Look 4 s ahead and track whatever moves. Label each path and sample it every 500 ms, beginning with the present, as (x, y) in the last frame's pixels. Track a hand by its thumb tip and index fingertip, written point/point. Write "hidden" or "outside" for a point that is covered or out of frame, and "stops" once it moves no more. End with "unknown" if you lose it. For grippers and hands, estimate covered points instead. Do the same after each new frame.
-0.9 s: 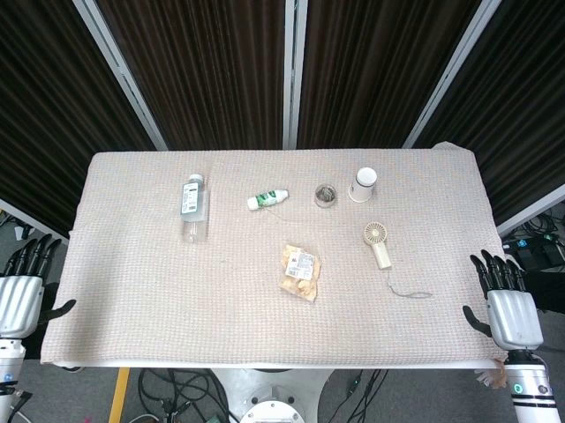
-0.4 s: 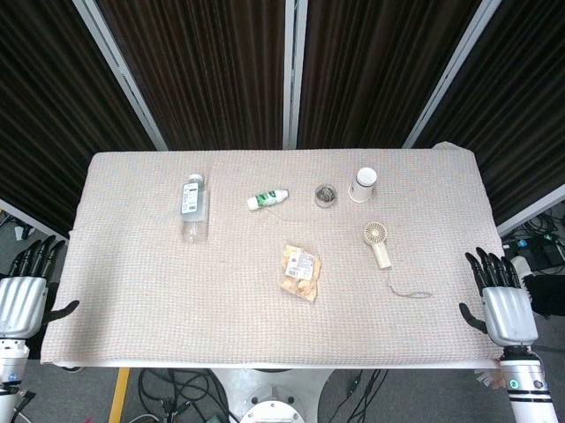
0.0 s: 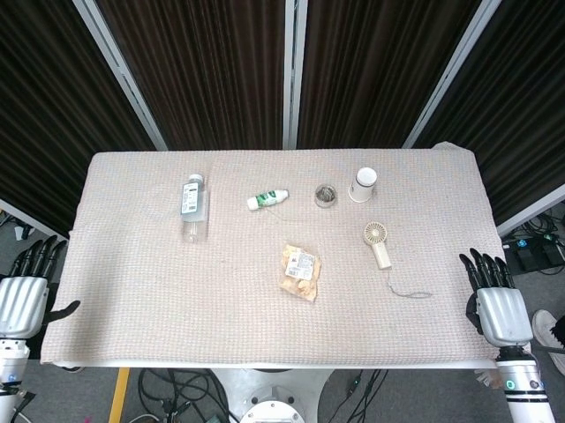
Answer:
left robot hand: (79, 302)/(65, 241) (77, 304)/(63, 243) (76, 304)/(61, 244) (71, 304)/(55, 244) stops
right robot hand: (471, 310)/(461, 256) (460, 306)/(448, 255) (425, 298)/(411, 256) (398, 289)/(384, 251) (394, 283)/(381, 246) (392, 282)/(381, 244) (391, 283)/(380, 245) (391, 281)/(380, 244) (415, 276)/(405, 230)

